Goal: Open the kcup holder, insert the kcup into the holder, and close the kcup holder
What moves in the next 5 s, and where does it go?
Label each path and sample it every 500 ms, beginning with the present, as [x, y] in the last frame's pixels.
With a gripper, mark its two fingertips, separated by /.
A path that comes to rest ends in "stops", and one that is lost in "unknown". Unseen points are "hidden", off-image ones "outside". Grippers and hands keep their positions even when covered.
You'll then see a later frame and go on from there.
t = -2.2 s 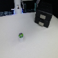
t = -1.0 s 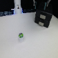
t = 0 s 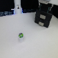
black k-cup holder drawer with silver handle: [43, 16] [43, 16] [43, 16] [43, 16] [43, 16] [43, 17] [43, 18] [42, 20] [42, 21] [42, 22] [42, 22]
robot gripper with teal finger pads: [40, 10]/[48, 13] [40, 13]/[47, 16] [40, 16]/[47, 19] [40, 17]/[46, 20] [40, 18]/[45, 20] [39, 19]/[45, 21] [38, 22]/[45, 24] [37, 24]/[44, 27] [36, 27]/[43, 31] [35, 28]/[43, 33] [34, 27]/[43, 34]

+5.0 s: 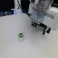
white k-cup with green lid: [21, 37] [21, 37] [21, 37] [21, 37] [21, 37] hidden hidden hidden hidden hidden [33, 18]
robot gripper with teal finger pads: [34, 27]/[43, 34] [31, 25]/[39, 34] [30, 26]/[34, 35] [28, 28]/[29, 37] [26, 29]/[25, 38] [24, 32]/[24, 39] [22, 34]/[22, 39] [21, 34]/[21, 39] [22, 31]/[22, 37] [27, 22]/[28, 27] [32, 14]/[35, 19]

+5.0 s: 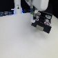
white k-cup with green lid: [33, 18] [37, 16] [41, 14] [44, 13] [43, 15] [43, 17] [42, 18] [42, 19] stops
robot gripper with teal finger pads: [32, 14]/[35, 19] [35, 12]/[39, 16] [39, 11]/[43, 14] [42, 10]/[47, 12] [41, 12]/[46, 14] [41, 14]/[46, 16] [41, 16]/[45, 18] [40, 15]/[47, 18] [40, 14]/[48, 17] [38, 14]/[48, 17] [35, 18]/[45, 22]

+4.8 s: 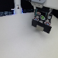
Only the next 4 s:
black k-cup holder drawer with silver handle: [42, 22] [42, 22] [42, 22] [42, 22] [42, 21] [43, 19] [43, 18] [43, 17] [43, 16]
robot gripper with teal finger pads: [36, 15]/[45, 18] [34, 22]/[44, 28] [34, 27]/[44, 31] [35, 27]/[44, 31] [37, 27]/[45, 28] [38, 25]/[46, 25] [40, 23]/[47, 23] [42, 20]/[48, 20] [42, 19]/[48, 18]

